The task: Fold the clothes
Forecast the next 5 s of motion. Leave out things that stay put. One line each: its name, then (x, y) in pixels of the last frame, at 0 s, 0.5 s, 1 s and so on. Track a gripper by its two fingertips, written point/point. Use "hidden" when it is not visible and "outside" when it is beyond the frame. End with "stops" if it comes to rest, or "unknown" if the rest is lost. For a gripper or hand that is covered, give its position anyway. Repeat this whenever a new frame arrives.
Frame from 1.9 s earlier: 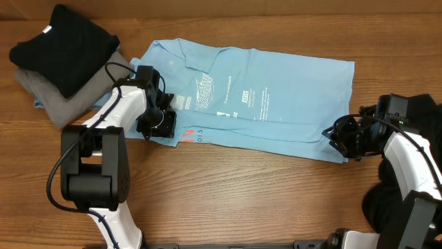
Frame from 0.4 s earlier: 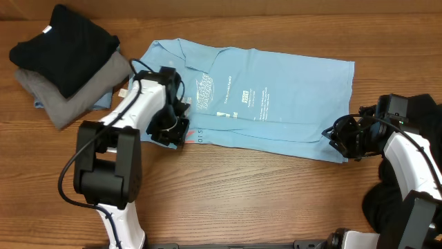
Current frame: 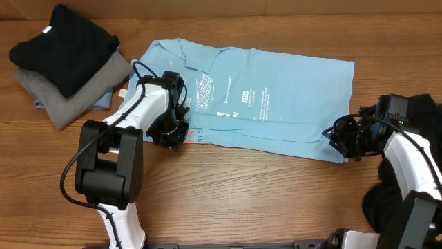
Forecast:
robot's left gripper: (168, 147)/(176, 149) (170, 152)/(170, 152) (168, 137)/(178, 139) (171, 147)/(176, 148) (170, 152)/(170, 152) (171, 115)/(173, 116) (167, 92)/(169, 92) (167, 86)/(172, 88) (164, 100)/(174, 103) (164, 108)/(174, 111) (164, 107)/(175, 110)
robot's right gripper: (323, 134)/(330, 142) (323, 134)/(330, 142) (323, 134)/(330, 142) (323, 134)/(330, 143) (323, 134)/(330, 143) (323, 134)/(330, 143) (323, 134)/(331, 142) (331, 129)/(339, 137) (332, 133)/(339, 141) (333, 140)/(333, 140) (337, 123)/(337, 123)

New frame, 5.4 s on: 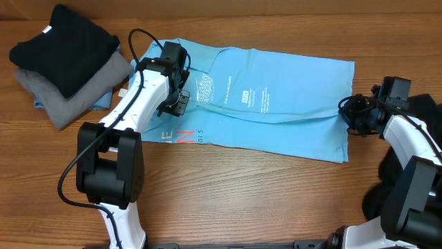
robot's left gripper: (164, 107)/(175, 110) (161, 104)/(180, 109) (171, 106)/(184, 110) (162, 98)/(180, 105) (153, 103)/(172, 110) (145, 95)/(168, 101) (154, 103)/(172, 107) (161, 110)/(162, 110) (150, 89)/(156, 91) (141, 103)/(158, 108) (146, 118)/(156, 120)
robot's right gripper: (340, 113)/(340, 113) (340, 109)/(343, 112) (337, 119)/(340, 123) (337, 120)/(340, 124) (333, 145)/(337, 149) (339, 158)/(340, 158) stops

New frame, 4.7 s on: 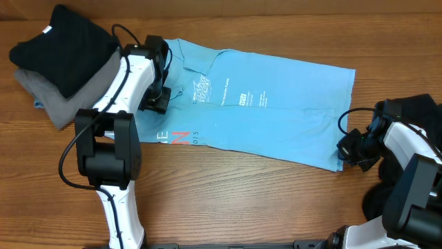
light blue t-shirt: (233, 103) (233, 103) (233, 103) (233, 103) (233, 103) (233, 103) (232, 104) (234, 107) (236, 110) stops
robot's left gripper: (141, 109)/(158, 113) (148, 119)/(157, 120) (152, 122)/(152, 122) (150, 92)/(150, 92) (141, 74)/(161, 79) (136, 104)/(156, 108) (121, 136)/(131, 135) (122, 137)/(130, 135) (120, 125)/(136, 121) (127, 122)/(144, 118) (128, 123)/(143, 120)
robot's right gripper: (341, 158)/(341, 158) (341, 158)/(341, 158) (341, 158)/(341, 158) (341, 158)/(341, 158) (341, 157)/(342, 159) (338, 156)/(343, 161) (332, 162)/(334, 163) (346, 168)/(354, 176) (343, 140)/(354, 149) (340, 154)/(340, 155) (348, 161)/(349, 162)

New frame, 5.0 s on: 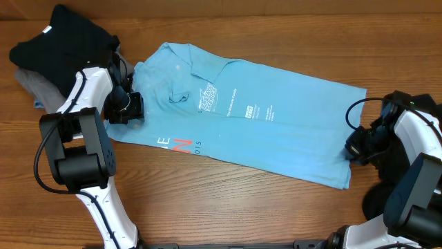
light blue t-shirt: (238, 113) (238, 114) (238, 115) (238, 116) (238, 116) (225, 130) (230, 134) (237, 136) stops
robot's left gripper: (128, 123)/(143, 120) (128, 126)/(144, 123) (156, 77)/(176, 79) (127, 110)/(145, 108) (131, 136)/(133, 135) (122, 167)/(122, 167) (115, 172)/(131, 166) (147, 115)/(170, 115) (159, 85)/(175, 86) (165, 86)/(178, 84) (169, 88)/(180, 87)
robot's right gripper: (348, 161)/(349, 162) (347, 148)/(353, 153) (336, 115)/(344, 122) (319, 159)/(324, 165) (319, 166)/(324, 171) (322, 171)/(327, 177) (342, 182)/(345, 186) (354, 133)/(364, 145) (351, 125)/(361, 137) stops

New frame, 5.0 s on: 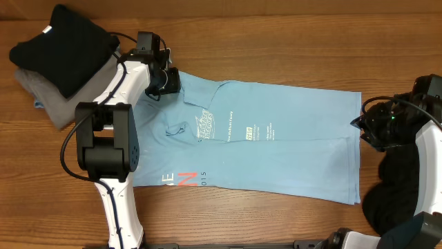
robot's left gripper: (169, 88)/(180, 87) (172, 86)/(178, 85) (174, 85)/(174, 85) (174, 82)/(174, 82) (165, 81)/(165, 81) (161, 67)/(161, 67) (161, 70)/(161, 70) (161, 72)/(161, 72) (161, 72)/(161, 72) (161, 76)/(161, 76) (158, 77)/(158, 77)
robot's right gripper: (351, 124)/(361, 136) (351, 124)/(361, 136) (351, 124)/(361, 136) (355, 120)/(367, 133) (363, 94)/(376, 106) (353, 96)/(365, 107) (355, 92)/(366, 102) (354, 91)/(364, 99) (355, 91)/(362, 97) (354, 99)/(354, 99) (362, 88)/(362, 88)

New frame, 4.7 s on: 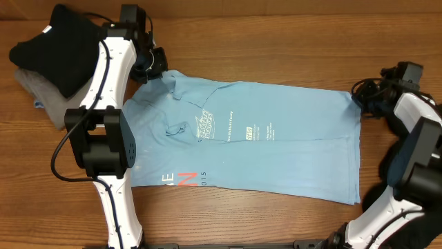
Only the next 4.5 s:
light blue t-shirt: (237, 136) (238, 140) (238, 144) (237, 149) (234, 153) stops
robot's left gripper: (160, 76)/(160, 76) (155, 86)/(155, 86) (141, 93)/(141, 93) (144, 95)/(144, 95) (134, 100)/(134, 100) (132, 124)/(132, 124) (128, 125)/(131, 125) (132, 124)/(145, 123) (166, 130)/(182, 132) (164, 139)/(171, 139)
robot's right gripper: (354, 96)/(354, 96) (364, 95)/(364, 95) (367, 110)/(367, 110) (369, 134)/(369, 134) (374, 148)/(374, 148) (373, 164)/(373, 164) (360, 166)/(378, 181) (352, 153)/(370, 168) (351, 149)/(371, 167) (346, 141)/(369, 161)

